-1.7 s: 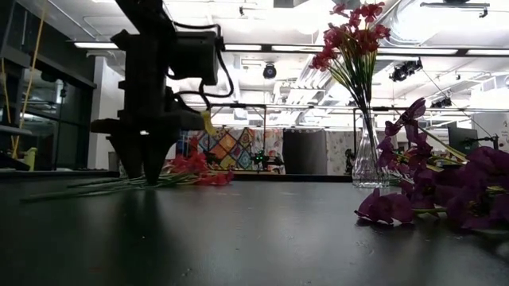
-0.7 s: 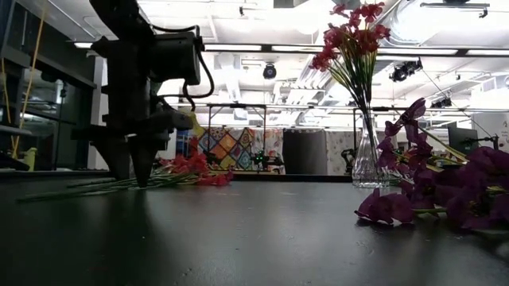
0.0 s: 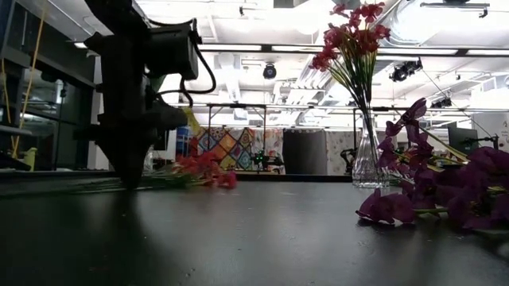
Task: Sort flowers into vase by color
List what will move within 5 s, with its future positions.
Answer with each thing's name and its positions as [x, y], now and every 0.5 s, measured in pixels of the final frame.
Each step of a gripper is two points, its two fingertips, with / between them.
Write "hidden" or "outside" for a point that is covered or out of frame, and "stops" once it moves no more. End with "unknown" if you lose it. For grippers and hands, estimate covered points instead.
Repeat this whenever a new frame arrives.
red flower bunch: [161, 176] hidden hidden hidden [387, 6] [377, 12] [371, 26] [370, 46] [369, 58] stops
left gripper: [129, 188]/[132, 190] outside outside outside [384, 12]/[389, 14] [373, 32]/[378, 34] [369, 51]/[374, 52] [368, 78]/[374, 80] [368, 88]/[374, 90] [364, 96]/[376, 101] [359, 90]/[374, 97]

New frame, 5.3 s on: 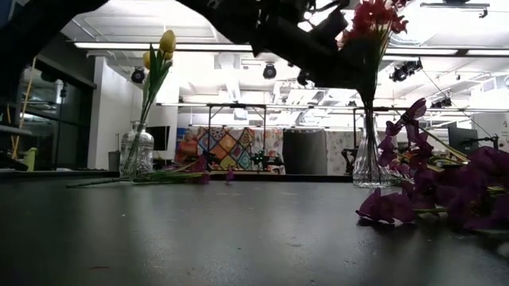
left gripper: [355, 84]/[372, 92] [321, 120]/[336, 117] [259, 123]/[274, 118] [132, 154]/[151, 157] [119, 167]/[139, 171] [124, 175]/[137, 177] [126, 182]/[132, 184] outside outside outside outside

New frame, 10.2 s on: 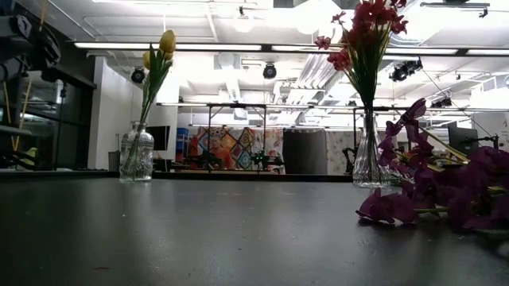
small purple flower bunch: hidden hidden [33, 8] [88, 7] [142, 6] [110, 8] [99, 9] [99, 10] [98, 10] [91, 11] [71, 16]
blue glass vase: hidden hidden [5, 124] [24, 127] [47, 130] [43, 130] stops
right gripper: outside outside outside outside [340, 40]/[348, 46] outside [338, 103]/[344, 111] [235, 104]/[241, 114] [167, 66]/[174, 73] [118, 22]/[126, 25] [91, 0]/[99, 0]

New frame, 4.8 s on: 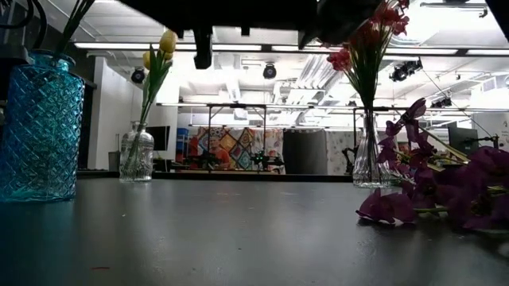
small purple flower bunch: [80, 13] [59, 20] [65, 21] [70, 22] [73, 23] [65, 24] [72, 24] [75, 24] [74, 24] [71, 24] [68, 24]
left gripper: [14, 139]/[54, 131] [14, 139]/[54, 131] [17, 138]/[56, 130] [20, 136]/[59, 128] [22, 128]/[59, 120] [25, 95]/[55, 87] [48, 78]/[68, 70] stops
right gripper: [91, 0]/[99, 0] outside outside outside outside [111, 14]/[115, 23] [134, 48]/[139, 55] [172, 82]/[176, 86] [205, 87]/[210, 91] outside outside

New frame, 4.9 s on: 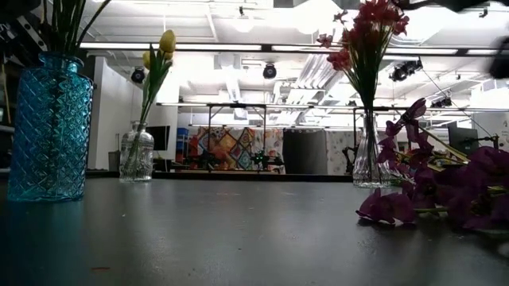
large purple orchid stem: [457, 183] [457, 183] [456, 185] [460, 118] [422, 3] hidden hidden hidden hidden [66, 9] [60, 15]
left gripper: [48, 78]/[68, 70] [48, 78]/[68, 71] [48, 80]/[66, 76] [48, 81]/[65, 78] [47, 74]/[66, 69] [52, 38]/[76, 35] [84, 16]/[108, 17] [84, 16]/[108, 17] [84, 19]/[108, 20] [84, 22]/[108, 23] [84, 24]/[107, 25]

